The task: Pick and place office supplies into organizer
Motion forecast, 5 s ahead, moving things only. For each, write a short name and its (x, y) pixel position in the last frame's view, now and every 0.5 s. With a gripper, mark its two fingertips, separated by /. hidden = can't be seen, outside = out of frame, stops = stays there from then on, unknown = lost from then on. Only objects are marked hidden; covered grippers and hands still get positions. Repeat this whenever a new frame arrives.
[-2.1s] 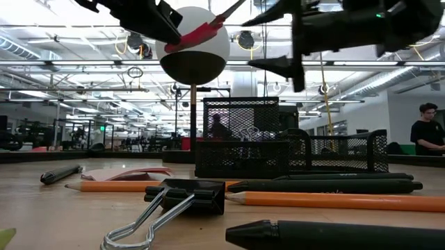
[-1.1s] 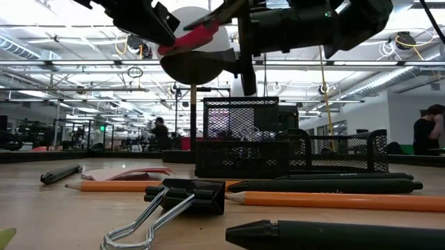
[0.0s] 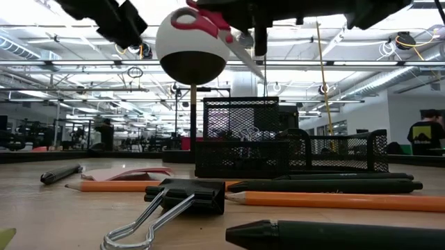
red-handled scissors: (213, 33) (213, 31) (212, 66) (221, 86) (225, 103) (222, 110) stops
black pen: (325, 186) (325, 186) (325, 186) (325, 186) (325, 186) (325, 186) (325, 186) (325, 186) (325, 186) (334, 186) (335, 186)
robot's left gripper: (138, 45)/(117, 27) (119, 47)/(99, 33) (121, 45)/(101, 32) (123, 42)/(103, 28) (125, 39)/(105, 24) (117, 52)/(97, 40) (117, 52)/(96, 41) (122, 44)/(102, 31) (122, 45)/(102, 32) (128, 35)/(108, 20) (129, 33)/(109, 18)
robot's right gripper: (199, 8)/(200, 10) (205, 4)/(206, 6) (196, 48)/(197, 48) (206, 67)/(208, 68) (205, 64)/(211, 67) (206, 22)/(213, 28) outside/(217, 7) (286, 72)/(281, 80) (376, 142)/(362, 148) (398, 188)/(379, 187) (393, 223)/(379, 218)

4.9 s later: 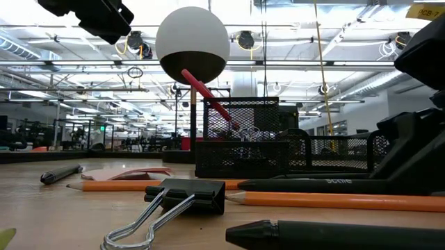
red-handled scissors: (221, 111) (218, 112) (213, 112) (210, 112) stops
black pen: (335, 186) (332, 185) (330, 185) (285, 113) (270, 22) hidden hidden hidden hidden (232, 1) (216, 20)
black mesh organizer: (285, 141) (280, 141) (275, 141) (268, 141) stops
robot's left gripper: (129, 33)/(109, 18) (129, 33)/(109, 17) (129, 32)/(109, 17) (133, 29)/(115, 13) outside outside outside outside outside outside outside
robot's right gripper: (395, 217)/(380, 212) (393, 232)/(388, 230) (365, 189)/(361, 188) (324, 123)/(322, 125) (310, 43)/(307, 47) (271, 6)/(270, 10) outside outside outside outside/(250, 5) outside

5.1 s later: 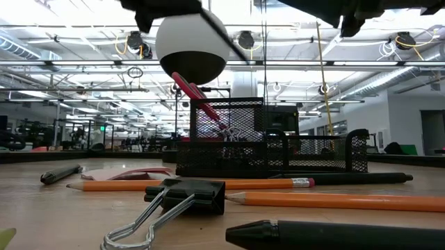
black pen: (212, 24) (212, 74) (231, 118) (231, 125) stops
black pen: (340, 178) (340, 178) (340, 178) (340, 178) (340, 178) (340, 178) (340, 179) (340, 179) (335, 179) (328, 121) hidden
orange pencil: (191, 185) (191, 185) (191, 185) (191, 185) (191, 185) (191, 185) (191, 185) (191, 185) (192, 185) (211, 189) (216, 190)
robot's left gripper: (201, 11)/(201, 7) (199, 53)/(199, 50) (200, 57)/(199, 46) (198, 49)/(196, 32) (193, 38)/(188, 21) (190, 31)/(184, 13) (189, 32)/(183, 14) (189, 33)/(183, 15) (189, 33)/(183, 15) (187, 36)/(181, 18) outside
robot's right gripper: outside outside outside/(274, 1) outside/(296, 3) (337, 41)/(332, 51) (376, 120)/(366, 123) (393, 145)/(380, 149) (396, 191)/(382, 190) (405, 202)/(401, 202) (400, 142)/(394, 143) (316, 11)/(313, 16)

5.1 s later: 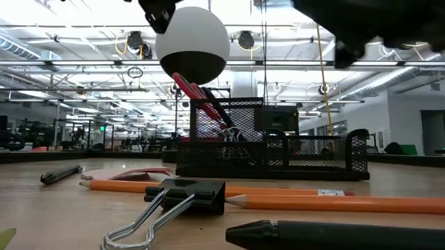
black pen: hidden hidden hidden hidden hidden (222, 40) (222, 81) (225, 87) (227, 125) stops
robot's left gripper: outside outside outside outside outside (202, 32)/(203, 30) (200, 49)/(200, 47) (202, 43)/(201, 38) (201, 45)/(199, 31) (194, 36)/(190, 22) (192, 39)/(188, 24)
robot's right gripper: outside/(293, 3) outside outside/(245, 3) (245, 0)/(245, 5) outside/(272, 1) outside outside outside outside/(283, 8) (279, 61)/(270, 78) (285, 149)/(276, 159)

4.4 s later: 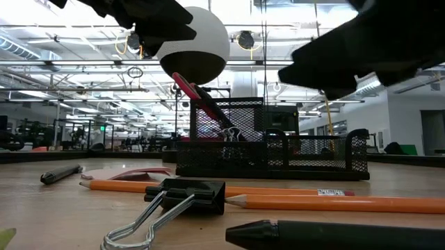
orange pencil: (216, 190) (214, 190) (212, 190) (210, 190) (182, 193) (173, 192) (153, 190) (152, 183) stops
orange pencil: (338, 203) (338, 202) (338, 201) (338, 199) (336, 195) (330, 196) (340, 201) (340, 204) (341, 206) (340, 205) (338, 198)
robot's left gripper: (195, 36)/(191, 22) (193, 38)/(189, 24) (191, 41)/(187, 26) (190, 43)/(187, 29) (189, 45)/(186, 31) (189, 45)/(186, 31) (189, 46)/(185, 32) (188, 47)/(185, 33) stops
robot's right gripper: (286, 62)/(277, 77) (289, 127)/(278, 139) (277, 209)/(269, 206) (268, 213)/(263, 208) (257, 197)/(253, 194) (246, 176)/(245, 175) (250, 200)/(249, 198) (241, 149)/(236, 149) (320, 171)/(299, 170) (347, 229)/(329, 220) (343, 232)/(340, 231)

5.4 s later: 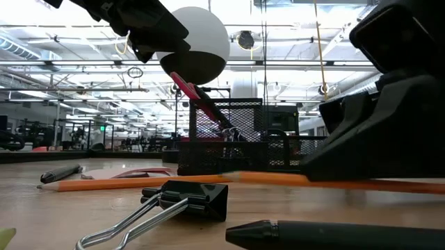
black pen: (341, 236) (341, 236) (341, 236) (334, 240) (321, 242) (321, 242) (320, 241) (314, 240) (308, 233) (302, 206) (298, 184)
orange pencil: (335, 183) (351, 226) (351, 229) (351, 229) (351, 228) (343, 201) (337, 178) stops
black binder clip: (169, 210) (164, 212) (164, 212) (164, 212) (164, 212) (164, 212) (164, 212) (164, 212) (162, 209) (152, 196) (143, 186)
robot's right gripper: (299, 171)/(299, 171) (284, 125)/(284, 125) (430, 128)/(378, 146) outside/(395, 211) (413, 243)/(361, 225) (328, 48)/(303, 69) outside/(351, 97) outside outside (293, 238)/(292, 235) (273, 180)/(272, 178)

